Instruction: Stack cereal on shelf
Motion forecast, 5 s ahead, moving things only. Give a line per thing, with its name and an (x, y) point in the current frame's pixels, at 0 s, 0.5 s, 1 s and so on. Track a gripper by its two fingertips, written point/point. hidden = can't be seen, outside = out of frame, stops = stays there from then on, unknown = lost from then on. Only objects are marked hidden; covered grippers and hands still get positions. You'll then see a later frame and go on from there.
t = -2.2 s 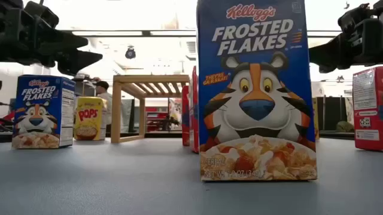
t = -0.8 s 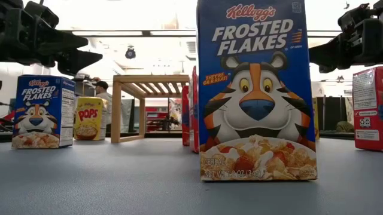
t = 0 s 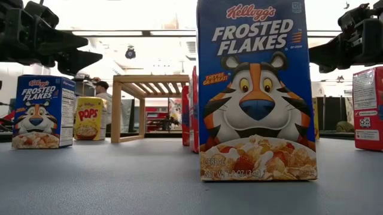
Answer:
robot's right gripper: (291, 70)/(291, 70) (291, 70)/(291, 70) (291, 70)/(291, 70) (291, 70)/(291, 70) (291, 70)/(291, 70) (291, 70)/(291, 70) (291, 70)/(291, 70) (289, 58)/(289, 58) (289, 37)/(289, 37) (291, 22)/(291, 22) (299, 13)/(299, 14)

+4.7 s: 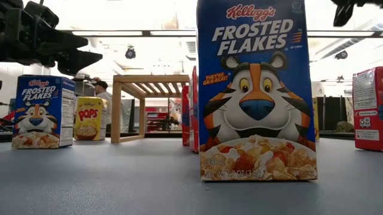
robot's right gripper: (295, 0)/(295, 0) (300, 15)/(299, 18) (325, 9)/(324, 13) (324, 44)/(320, 52) (357, 56)/(346, 68) (351, 60)/(338, 73) (372, 47)/(349, 73) (379, 52)/(353, 73) (364, 32)/(343, 50) outside/(370, 60) outside/(373, 65)

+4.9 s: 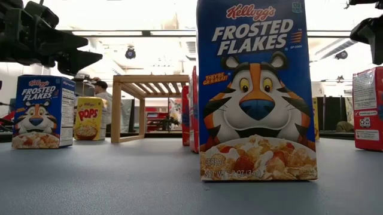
red cereal box: (376, 109) (376, 109) (376, 109) (376, 109) (375, 109) (370, 96) hidden hidden hidden hidden hidden
robot's right gripper: outside/(376, 64) outside/(368, 73) outside/(364, 87) outside/(366, 100) outside/(370, 104) outside/(374, 101) (314, 31)/(306, 34) outside (234, 22)/(235, 23) (231, 56)/(231, 57) (234, 65)/(233, 66)

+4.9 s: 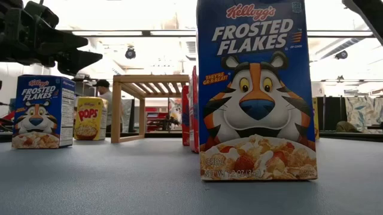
robot's right gripper: (232, 62)/(231, 63) (235, 65)/(234, 66) (231, 62)/(230, 64) (228, 60)/(228, 62) (229, 55)/(230, 56) (230, 58)/(229, 60) stops

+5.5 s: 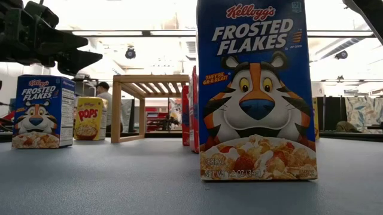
robot's right gripper: (227, 59)/(228, 60) (227, 57)/(227, 59) (228, 53)/(229, 56) (233, 40)/(233, 44) (241, 29)/(241, 34) (245, 34)/(247, 37) (243, 41)/(246, 46) (242, 40)/(245, 44) (243, 45)/(246, 49) (246, 56)/(247, 62) (243, 61)/(243, 66)

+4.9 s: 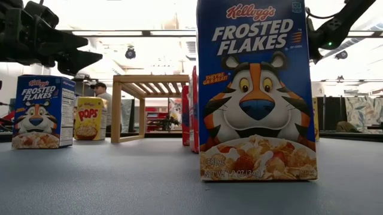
robot's right gripper: (245, 60)/(245, 65) (241, 59)/(240, 64) (241, 59)/(240, 65) (240, 56)/(239, 64) (236, 58)/(238, 66) (235, 59)/(237, 66) (224, 66)/(225, 76) (222, 68)/(223, 77) (223, 70)/(224, 78) (224, 68)/(224, 74) (224, 69)/(225, 73)

